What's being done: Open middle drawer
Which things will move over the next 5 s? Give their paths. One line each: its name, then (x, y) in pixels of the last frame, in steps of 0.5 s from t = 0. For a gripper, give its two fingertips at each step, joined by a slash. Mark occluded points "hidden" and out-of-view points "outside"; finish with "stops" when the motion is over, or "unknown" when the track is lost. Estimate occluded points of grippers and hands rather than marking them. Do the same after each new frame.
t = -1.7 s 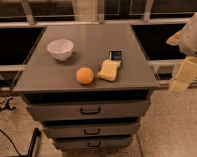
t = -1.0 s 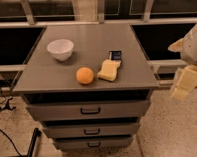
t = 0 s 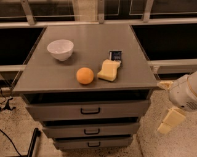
robot gripper: (157, 85)/(159, 134) (157, 83)/(159, 133) (158, 94)/(158, 144) (156, 111)/(156, 156) (148, 127)/(151, 156) (145, 127)/(149, 156) (140, 127)/(143, 156) (135, 126)/(137, 156) (132, 124)/(134, 156) (130, 124)/(132, 156) (128, 125)/(129, 156)

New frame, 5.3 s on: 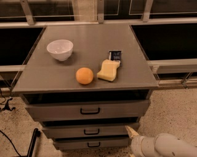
grey drawer with black handle: (91, 130) (91, 130) (91, 130) (91, 130) (91, 130) (91, 130) (91, 130) (91, 132) (91, 134) (91, 135) (91, 136)
robot gripper: (126, 126)/(126, 156) (124, 123)/(121, 156) (122, 121)/(119, 155) (120, 120)/(118, 153) (119, 118)/(116, 151) (119, 118)/(116, 151) (119, 118)/(116, 152) (121, 119)/(118, 154) (122, 124)/(121, 156) (122, 125)/(122, 156) (122, 127)/(123, 156)

